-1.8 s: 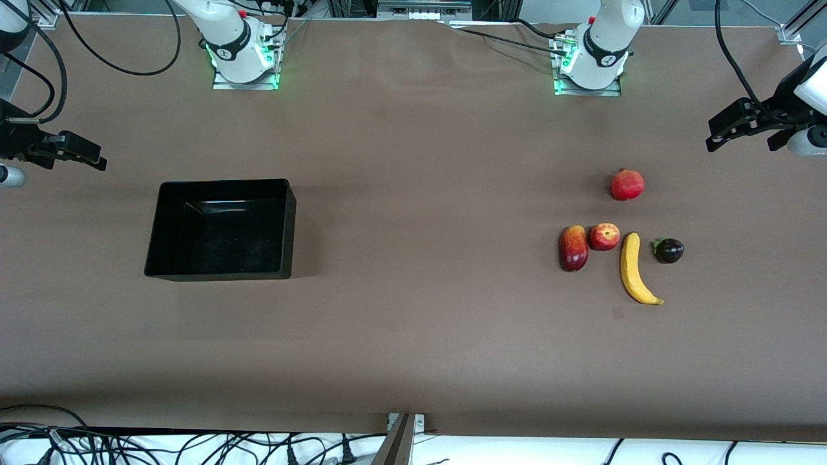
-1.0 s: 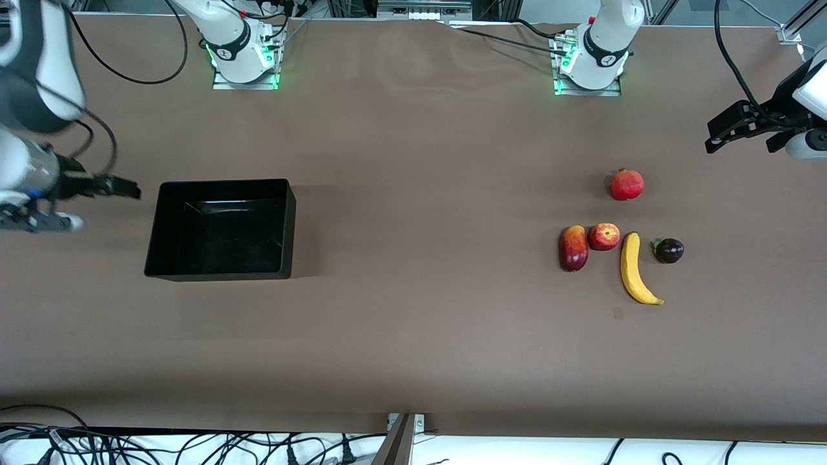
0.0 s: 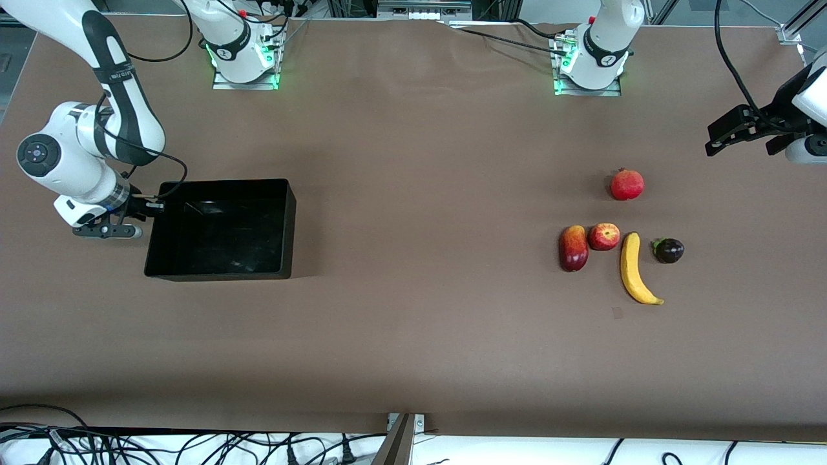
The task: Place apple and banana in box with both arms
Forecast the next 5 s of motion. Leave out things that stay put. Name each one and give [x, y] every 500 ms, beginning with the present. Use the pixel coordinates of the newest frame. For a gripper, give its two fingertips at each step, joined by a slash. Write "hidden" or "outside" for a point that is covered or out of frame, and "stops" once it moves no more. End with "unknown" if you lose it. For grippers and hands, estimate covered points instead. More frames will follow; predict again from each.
black box: [221, 230] [253, 235] [285, 241] [317, 246] [380, 238] [443, 229] [485, 223] stops
robot's left gripper: [707, 153]/[763, 151] [707, 153]/[763, 151] [707, 153]/[763, 151] [702, 156]/[757, 154] [697, 161]/[751, 159] [685, 170]/[737, 168] [656, 193]/[703, 192] [624, 224]/[665, 224] [596, 232]/[631, 233] [588, 236]/[621, 239] [586, 234]/[619, 238]
robot's right gripper: [143, 217]/[166, 218] [159, 218]/[161, 218] [177, 222]/[179, 222] [251, 224]/[253, 224] [376, 205]/[378, 205] [416, 209]/[418, 209] [419, 205]/[429, 204] [361, 217]/[398, 219] [234, 218]/[279, 218] [139, 206]/[188, 202] [102, 173]/[151, 170]

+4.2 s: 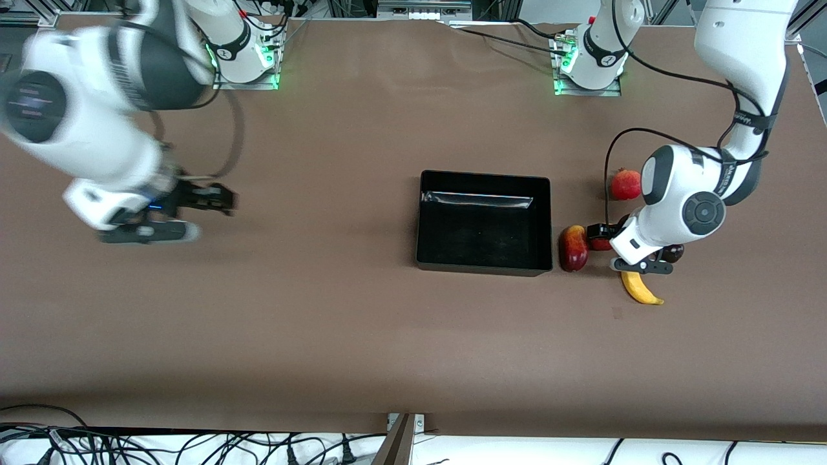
red-yellow apple: [603, 236] [603, 236] [604, 236] [605, 231] [545, 217] hidden hidden hidden hidden [442, 221] [442, 221]
robot's left gripper: [590, 233]/[624, 235] [587, 236]/[620, 240] [587, 233]/[617, 237] [598, 231]/[622, 234] [529, 219]/[555, 223] [440, 209]/[464, 210] [428, 214]/[451, 214] [431, 221]/[454, 221] [426, 225]/[460, 224] [479, 236]/[516, 236] [567, 253]/[605, 255]
robot's right gripper: [177, 212]/[225, 210] [135, 196]/[184, 191] [100, 165]/[149, 162] [75, 155]/[127, 154] [71, 162]/[124, 161] stops

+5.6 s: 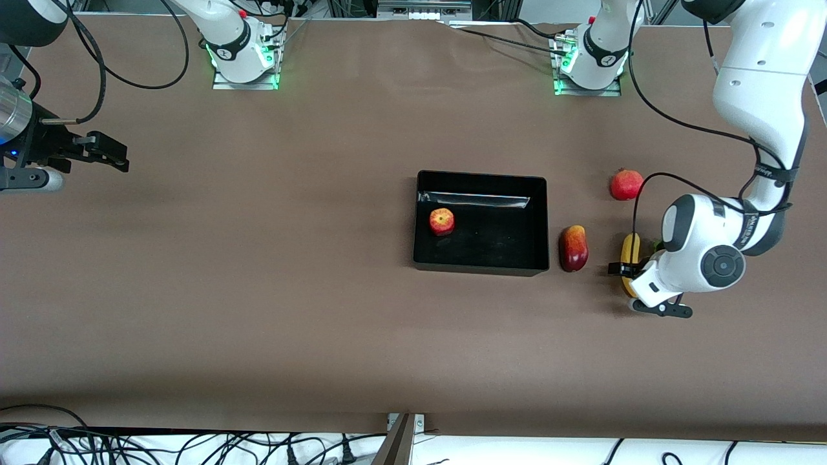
yellow banana: [634, 271] [635, 272] [616, 262] [568, 236] [514, 207] [506, 212] [501, 218] [497, 227] stops
robot's left gripper: [612, 267]/[647, 271] [615, 263]/[643, 268] [610, 262]/[622, 265] [549, 223]/[562, 226] [501, 204]/[513, 205] [485, 206]/[498, 207] [488, 217]/[501, 217] [486, 223]/[498, 223] [486, 234]/[513, 234] [518, 227]/[559, 227] [583, 191]/[631, 187]

